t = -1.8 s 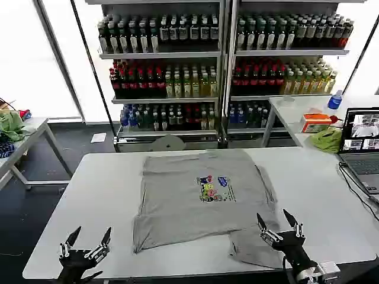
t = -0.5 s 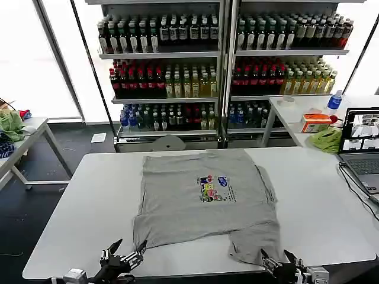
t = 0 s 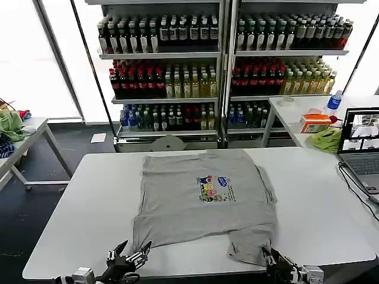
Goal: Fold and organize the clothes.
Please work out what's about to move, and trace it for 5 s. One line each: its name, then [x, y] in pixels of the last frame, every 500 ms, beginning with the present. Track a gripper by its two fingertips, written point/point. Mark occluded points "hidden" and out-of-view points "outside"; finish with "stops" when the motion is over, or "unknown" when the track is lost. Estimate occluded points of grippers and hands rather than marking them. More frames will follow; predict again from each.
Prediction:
grey printed T-shirt: [207, 201] [207, 201] [205, 199] [203, 198] [201, 196] [202, 189] [202, 185] stops
robot's left gripper: [132, 242]/[152, 242] [146, 244]/[147, 244] [148, 246]/[148, 246] [141, 240]/[142, 240] [134, 224]/[134, 224] [139, 206]/[139, 206] [144, 191]/[144, 191] [139, 186]/[156, 187] [128, 186]/[145, 187] [128, 202]/[147, 203] [129, 205]/[147, 206]
robot's right gripper: [265, 252]/[265, 252] [265, 251]/[265, 251] [264, 250]/[264, 250] [253, 239]/[253, 239] [249, 218]/[249, 218] [252, 198]/[252, 198] [253, 185]/[253, 185] [235, 177]/[253, 178] [237, 175]/[255, 174] [249, 191]/[270, 189] [256, 201]/[277, 200]

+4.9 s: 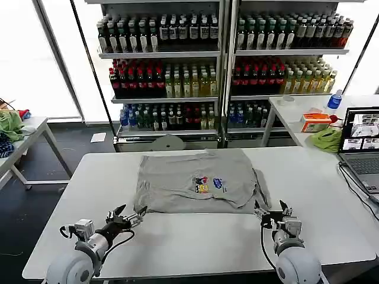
grey printed T-shirt: [202, 183] [202, 183] [202, 183] [202, 183] [201, 183] [200, 186] [198, 193] [197, 203] [196, 212] [196, 220] [195, 221]
robot's left gripper: [129, 205]/[147, 206] [133, 203]/[150, 204] [140, 204]/[141, 204] [141, 206]/[141, 206] [141, 205]/[142, 205] [139, 211]/[139, 211] [134, 221]/[135, 221] [132, 231]/[132, 231] [127, 248]/[128, 248] [124, 259]/[125, 259] [109, 258]/[131, 262]
robot's right gripper: [256, 200]/[277, 199] [265, 202]/[265, 202] [260, 203]/[260, 203] [258, 204]/[258, 204] [255, 204]/[255, 204] [251, 205]/[251, 205] [256, 213]/[256, 213] [259, 229]/[259, 229] [265, 245]/[265, 245] [266, 254]/[266, 254] [254, 258]/[276, 253]

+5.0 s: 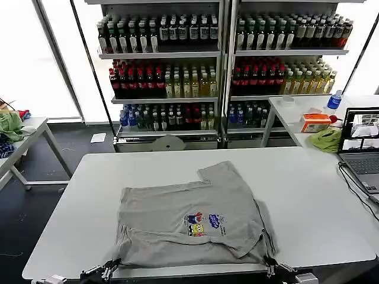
robot's left gripper: [109, 258]/[131, 262] [104, 253]/[125, 258] [92, 233]/[113, 238] [91, 208]/[110, 212] [98, 194]/[115, 196] [107, 190]/[123, 192] [118, 189]/[134, 191] [124, 192]/[139, 194] [132, 193]/[132, 193] [134, 192]/[134, 192] [131, 187]/[131, 187]
robot's right gripper: [254, 258]/[276, 253] [265, 243]/[288, 239] [256, 215]/[277, 212] [236, 178]/[254, 174] [227, 160]/[243, 156] [227, 161]/[241, 158] [223, 167]/[237, 165] [224, 168]/[224, 168] [221, 169]/[221, 169] [220, 168]/[220, 168] [221, 163]/[221, 163]

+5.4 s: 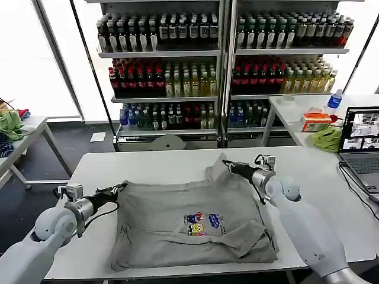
grey printed T-shirt: [194, 220] [195, 222] [196, 233] [196, 235] [197, 237] [197, 237] [197, 237] [198, 237] [198, 237] [177, 235] [130, 232]
robot's left gripper: [127, 185]/[127, 185] [125, 192]/[125, 192] [130, 209]/[130, 209] [123, 234]/[142, 237] [115, 236]/[136, 240] [99, 231]/[121, 231] [113, 240]/[135, 237] [128, 243]/[132, 243] [131, 243]/[131, 243] [110, 233]/[110, 233] [49, 218]/[50, 218]
robot's right gripper: [223, 161]/[223, 161] [233, 167]/[233, 167] [244, 183]/[244, 183] [242, 213]/[257, 207] [249, 206]/[267, 198] [257, 188]/[278, 179] [264, 187]/[285, 180] [267, 186]/[288, 179] [269, 184]/[290, 178] [271, 180]/[292, 175] [273, 175]/[294, 170]

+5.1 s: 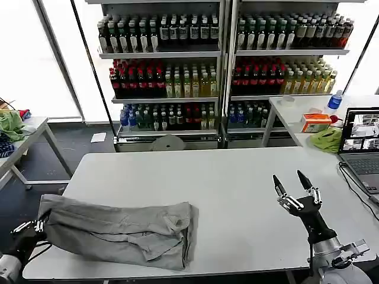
grey printed T-shirt: [121, 231] [139, 233] [150, 235] [152, 235] stops
robot's left gripper: [50, 213]/[50, 213] [105, 202]/[105, 202] [146, 217]/[146, 217] [162, 217]/[162, 217] [160, 210]/[177, 213] [164, 211]/[181, 214] [142, 204]/[160, 206] [121, 218]/[140, 218] [126, 225]/[127, 225] [130, 228]/[130, 228] [127, 225]/[127, 225]
robot's right gripper: [273, 175]/[294, 170] [276, 179]/[297, 175] [278, 184]/[299, 181] [279, 187]/[300, 185] [277, 187]/[298, 185] [275, 185]/[296, 183] [274, 183]/[295, 181] [271, 184]/[291, 180] stops

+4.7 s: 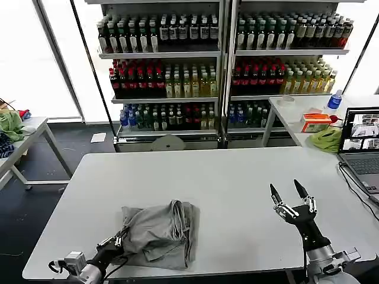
grey printed T-shirt: [156, 235] [153, 235] [150, 235] [146, 235] [143, 235] [139, 235] [136, 234] [71, 219] [63, 209] [95, 207] [130, 209]
robot's left gripper: [129, 229]/[129, 229] [122, 224]/[122, 224] [101, 220]/[118, 218] [97, 223]/[117, 221] [109, 229]/[112, 229] [116, 232]/[117, 232] [107, 226]/[107, 226] [45, 210]/[45, 210] [34, 180]/[34, 180] [124, 204]/[125, 204] [177, 199]/[195, 199]
robot's right gripper: [270, 183]/[291, 179] [271, 182]/[292, 178] [270, 181]/[291, 177] [272, 180]/[293, 176] [273, 180]/[293, 177] [274, 179]/[295, 175] [273, 178]/[294, 175] [274, 177]/[294, 173] [276, 174]/[296, 171] [277, 178]/[299, 175] [260, 190]/[282, 186]

